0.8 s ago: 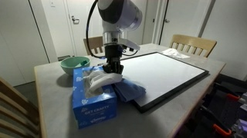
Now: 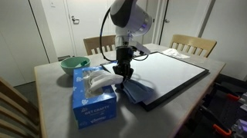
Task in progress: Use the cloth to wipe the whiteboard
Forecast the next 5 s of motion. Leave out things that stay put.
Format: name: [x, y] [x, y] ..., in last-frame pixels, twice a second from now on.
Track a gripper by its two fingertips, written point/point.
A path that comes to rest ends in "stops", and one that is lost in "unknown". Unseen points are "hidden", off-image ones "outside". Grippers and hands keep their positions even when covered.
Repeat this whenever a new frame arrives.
blue cloth: [135, 90] [137, 88] [141, 89] [147, 88] [152, 84] [156, 82] [156, 81] [163, 78] [171, 75] [174, 73] [176, 73]
gripper: [125, 88]/[124, 88] [126, 86]/[125, 86] [131, 88]/[130, 87] [138, 86]/[137, 86] [142, 83]/[141, 83] [146, 80]/[146, 80] [146, 80]/[146, 80] [153, 77]/[152, 77] [161, 74]/[160, 74] [166, 72]/[165, 72] [166, 72]/[165, 72]

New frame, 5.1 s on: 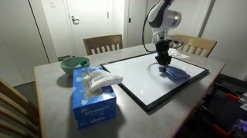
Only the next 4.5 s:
blue cloth: [176, 73] [181, 71] [186, 69] [192, 67] stops
gripper: [167, 72]/[166, 72] [171, 70]/[171, 70] [178, 68]/[177, 68] [184, 67]/[183, 67] [185, 65]/[184, 65] [185, 64]/[184, 64] [185, 64]/[184, 64] [188, 63]/[183, 64] [188, 55]/[178, 58] [188, 49]/[176, 51]

